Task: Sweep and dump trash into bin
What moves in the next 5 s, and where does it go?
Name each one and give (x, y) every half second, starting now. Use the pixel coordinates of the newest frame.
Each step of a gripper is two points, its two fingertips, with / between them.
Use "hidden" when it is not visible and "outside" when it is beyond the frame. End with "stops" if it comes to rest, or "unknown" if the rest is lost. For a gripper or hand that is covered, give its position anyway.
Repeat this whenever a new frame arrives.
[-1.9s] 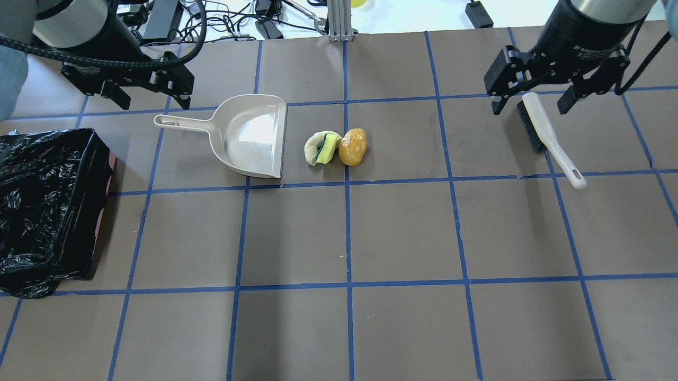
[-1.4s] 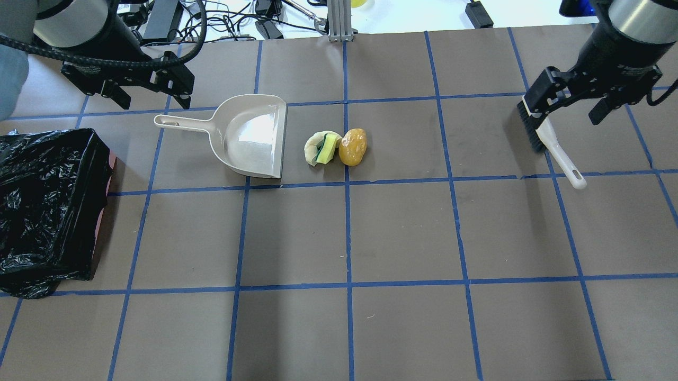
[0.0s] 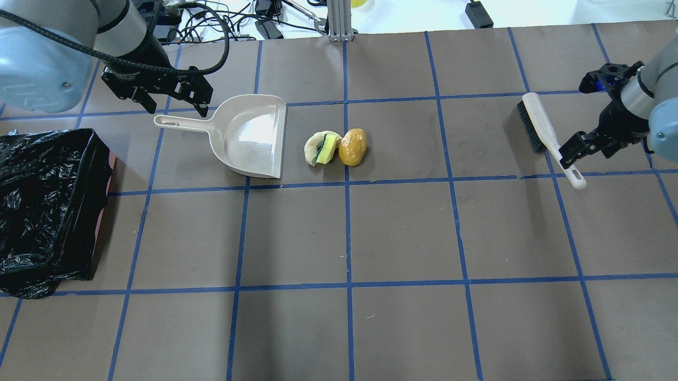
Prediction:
white hand brush with black bristles: (547, 135) (547, 135) (547, 135) (547, 135) (547, 135) (547, 135) (546, 137) (537, 134) (513, 121) (451, 130) (405, 145)
robot's left gripper: (156, 111)/(204, 114) (171, 106)/(205, 123) (167, 102)/(180, 131) (181, 103)/(179, 135) (182, 113)/(179, 144) (185, 118)/(182, 144) (186, 124)/(185, 136) stops
robot's right gripper: (564, 165)/(603, 155) (559, 169)/(596, 160) (559, 173)/(594, 166) (555, 173)/(588, 168) (557, 173)/(583, 168) (556, 172)/(579, 168) (560, 172)/(572, 170) (562, 171)/(572, 170) (524, 156)/(535, 156) (446, 162)/(458, 164) (397, 179)/(408, 181)

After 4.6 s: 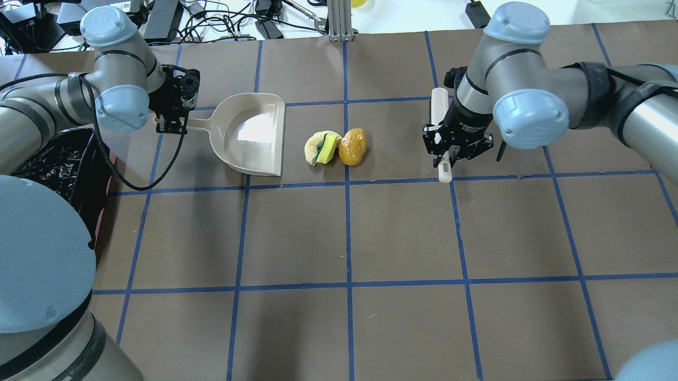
beige dustpan: (236, 133) (237, 134) (239, 134) (239, 134) (239, 134) (239, 134) (239, 134) (239, 134) (238, 132) (232, 125) (199, 111)
white hand brush with black bristles: (441, 131) (402, 147) (383, 158) (359, 160) (321, 154) (285, 152) (262, 151) (245, 150) (269, 141) (317, 124) (426, 109)
orange-brown potato: (353, 147) (353, 147) (353, 147) (344, 144) hidden hidden hidden hidden hidden (250, 112) (217, 97)
yellow and green sponge: (328, 148) (328, 148) (328, 148) (323, 147) (294, 143) hidden hidden hidden hidden (240, 133) (206, 121)
pale curved bread piece: (317, 146) (317, 146) (317, 146) (312, 146) (285, 145) hidden hidden hidden hidden (232, 143) (200, 134)
robot's left gripper: (186, 123)/(184, 134) (186, 124)/(184, 135) (189, 124)/(187, 135) (188, 123)/(187, 134) (188, 123)/(187, 134) (188, 123)/(187, 134) (188, 123)/(187, 134) (188, 123)/(187, 134) (188, 123)/(186, 134) (183, 120)/(182, 132) (147, 115)/(146, 127)
robot's right gripper: (435, 165)/(447, 167) (393, 181)/(405, 183) (372, 194)/(384, 197) (351, 198)/(362, 201) (310, 189)/(321, 192) (274, 187)/(284, 190) (239, 188)/(250, 192) (233, 183)/(244, 187) (256, 174)/(267, 178) (309, 158)/(320, 161) (416, 144)/(429, 145)

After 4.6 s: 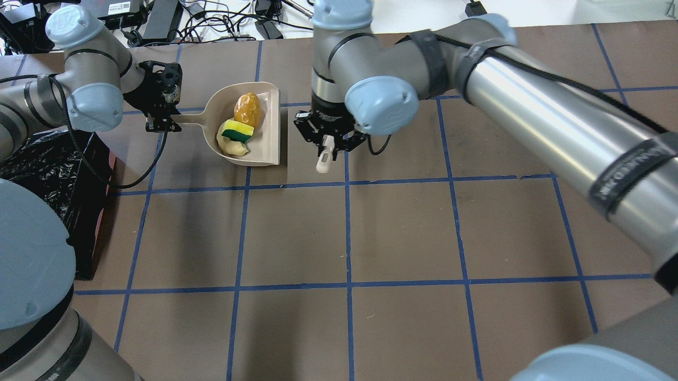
beige dustpan: (230, 123) (183, 115) (85, 135) (6, 150) (1, 148) hidden hidden (21, 132) (81, 102) (175, 97) (221, 112)
white hand brush with black bristles: (331, 120) (435, 110) (491, 117) (537, 123) (543, 126) (543, 126) (542, 130) stops
orange-brown potato: (247, 110) (199, 100) (92, 115) (10, 127) hidden (35, 163) (79, 165) stops
yellow and green sponge: (237, 131) (188, 124) (83, 143) (1, 158) hidden (19, 187) (57, 212) (57, 213) (57, 213) (57, 213) hidden
pale curved bread piece: (230, 142) (183, 138) (81, 160) (1, 178) hidden hidden (70, 191) stops
robot's left gripper: (180, 120)/(179, 131) (135, 113)/(133, 126) (23, 122)/(19, 136) outside outside outside outside outside (5, 74)/outside (110, 81)/(107, 94) (170, 98)/(167, 109)
robot's right gripper: (323, 154)/(335, 157) (432, 145)/(446, 146) (509, 150)/(522, 151) (546, 159)/(558, 159) (552, 161)/(564, 160) (551, 160)/(563, 160) (550, 161)/(562, 160) (545, 156)/(571, 156) (568, 125)/(616, 123) (612, 102)/(676, 98) (537, 99)/(598, 91)

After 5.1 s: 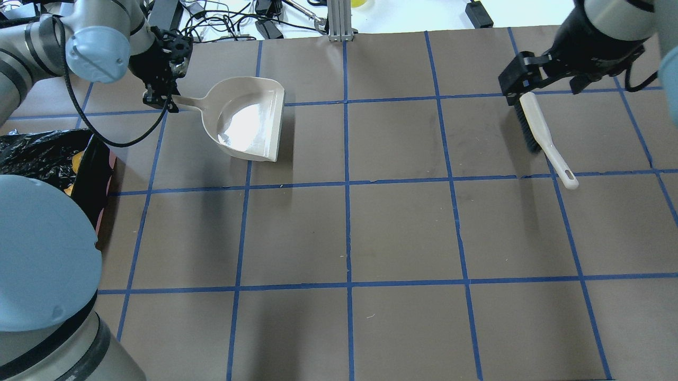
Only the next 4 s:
beige dustpan: (232, 116) (241, 131) stops
robot's left gripper: (178, 102)/(175, 113) (190, 116)/(188, 127) (188, 119)/(186, 130) (191, 117)/(187, 135) (178, 99)/(175, 129) (146, 93)/(161, 124) (112, 101)/(151, 124) (122, 109)/(174, 114) (143, 111)/(197, 111)
robot's right gripper: (509, 100)/(568, 90) (475, 117)/(531, 109) (476, 129)/(532, 121) (478, 133)/(534, 125) (478, 134)/(534, 127) (478, 140)/(534, 132) stops

